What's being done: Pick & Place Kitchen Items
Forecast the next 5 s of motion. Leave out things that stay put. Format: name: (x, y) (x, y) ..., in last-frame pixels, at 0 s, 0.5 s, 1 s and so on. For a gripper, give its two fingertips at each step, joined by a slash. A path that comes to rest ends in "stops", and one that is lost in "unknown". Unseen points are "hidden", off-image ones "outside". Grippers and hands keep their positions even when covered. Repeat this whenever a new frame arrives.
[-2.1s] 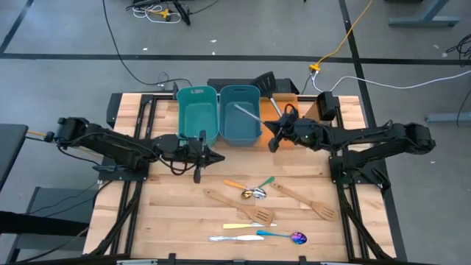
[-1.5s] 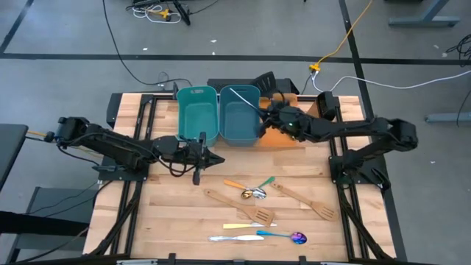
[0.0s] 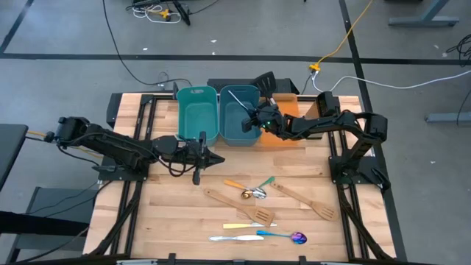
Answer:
gray table knife: (241, 104) (239, 108) (232, 123) stops
robot's left gripper: (225, 160)/(225, 160) (225, 160)/(225, 160) (225, 160)/(225, 161) (225, 162)/(225, 162) (224, 167)/(224, 167) (223, 173)/(223, 173) (223, 173)/(222, 173) (225, 179)/(225, 179) (231, 179)/(230, 185) (238, 182)/(236, 190) (243, 184)/(241, 192)
robot's right gripper: (248, 111)/(248, 111) (246, 110)/(247, 109) (241, 114)/(243, 113) (235, 122)/(237, 120) (234, 140)/(235, 137) (237, 166)/(237, 163) (243, 180)/(242, 177) (247, 185)/(247, 182) (251, 179)/(252, 176) (257, 176)/(258, 173) (259, 176)/(259, 173)

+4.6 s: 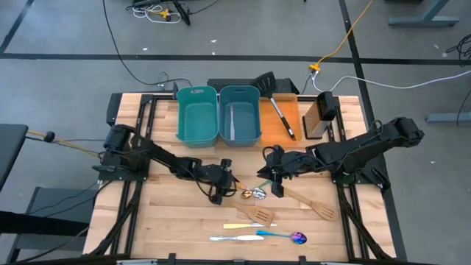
silver spoon with orange handle: (247, 188) (247, 188) (247, 188) (247, 188) (247, 188) (247, 188) (243, 183) (240, 178) (233, 173) (221, 157) (206, 131)
robot's left gripper: (239, 183)/(237, 191) (243, 185)/(241, 192) (243, 183)/(241, 190) (243, 182)/(242, 190) (242, 184)/(241, 187) (243, 184)/(242, 187) (241, 182)/(241, 184) (237, 177)/(236, 179) (226, 171)/(226, 174) (215, 156)/(215, 159) (200, 133)/(201, 136)

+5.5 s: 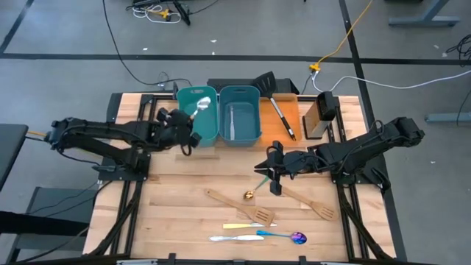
silver spoon with orange handle: (195, 113) (191, 107) (191, 110) (193, 116) (199, 124) (202, 127) stops
robot's left gripper: (190, 117)/(193, 119) (189, 110)/(192, 111) (188, 115)/(191, 116) (190, 116)/(193, 116) (190, 116)/(194, 117) (201, 118)/(205, 120) (211, 131)/(213, 134) (218, 147)/(218, 151) (219, 156)/(218, 161) stops
robot's right gripper: (254, 171)/(255, 168) (254, 171)/(254, 168) (254, 171)/(254, 167) (253, 168)/(253, 165) (253, 168)/(253, 165) (253, 168)/(253, 165) (253, 169)/(254, 165) (256, 172)/(256, 169) (254, 183)/(255, 178) (256, 189)/(256, 182) (257, 190)/(256, 183)

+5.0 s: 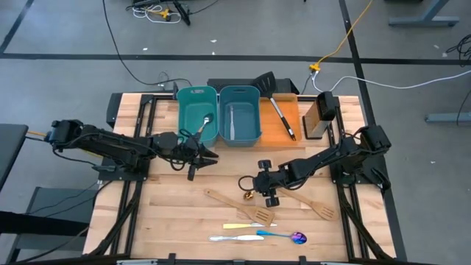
gold spoon with green handle: (258, 187) (258, 187) (258, 187) (258, 188) (258, 188) (257, 186) (256, 183) (255, 182) (252, 174) (243, 161) (238, 152)
robot's right gripper: (257, 190)/(256, 183) (258, 190)/(256, 183) (257, 191)/(256, 185) (258, 191)/(257, 184) (258, 191)/(257, 185) (258, 188)/(258, 188) (257, 184)/(257, 184) (255, 182)/(255, 182) (250, 173)/(250, 173) (241, 160)/(241, 160) (235, 150)/(235, 150)

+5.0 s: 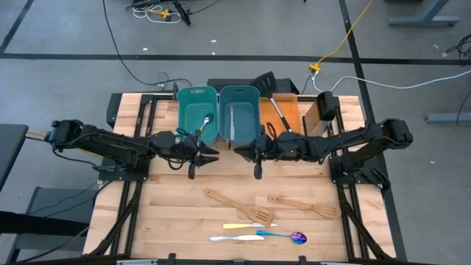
gold spoon with green handle: (238, 152) (236, 147) (236, 147) (236, 147) (236, 147) (236, 147) (236, 147) (231, 143) (216, 131) (202, 118) (193, 110)
robot's left gripper: (220, 153)/(219, 159) (220, 144)/(220, 150) (225, 146)/(225, 152) (237, 147)/(237, 153) (245, 148)/(245, 154) (245, 149)/(245, 151) (245, 148)/(245, 149) (241, 144)/(242, 146) (221, 131)/(222, 132) (206, 120)/(207, 121) (197, 115)/(198, 116)

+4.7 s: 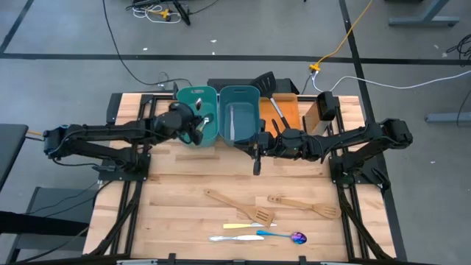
gold spoon with green handle: (199, 113) (190, 107) (188, 106) (189, 107) (191, 112) (197, 121) stops
robot's left gripper: (202, 117)/(203, 118) (194, 116)/(195, 117) (192, 117)/(193, 118) (195, 120)/(196, 121) (195, 122)/(196, 123) (196, 120)/(199, 121) (198, 115)/(201, 117) (209, 135)/(210, 138) (211, 163)/(210, 167) (211, 182)/(211, 187) (212, 209)/(212, 214)
robot's right gripper: (233, 145)/(234, 143) (233, 145)/(234, 143) (233, 145)/(234, 143) (233, 145)/(234, 143) (233, 145)/(234, 143) (234, 145)/(234, 143) (234, 147)/(234, 144) (235, 152)/(236, 150) (238, 165)/(238, 163) (240, 175)/(240, 173) (240, 176)/(240, 174)

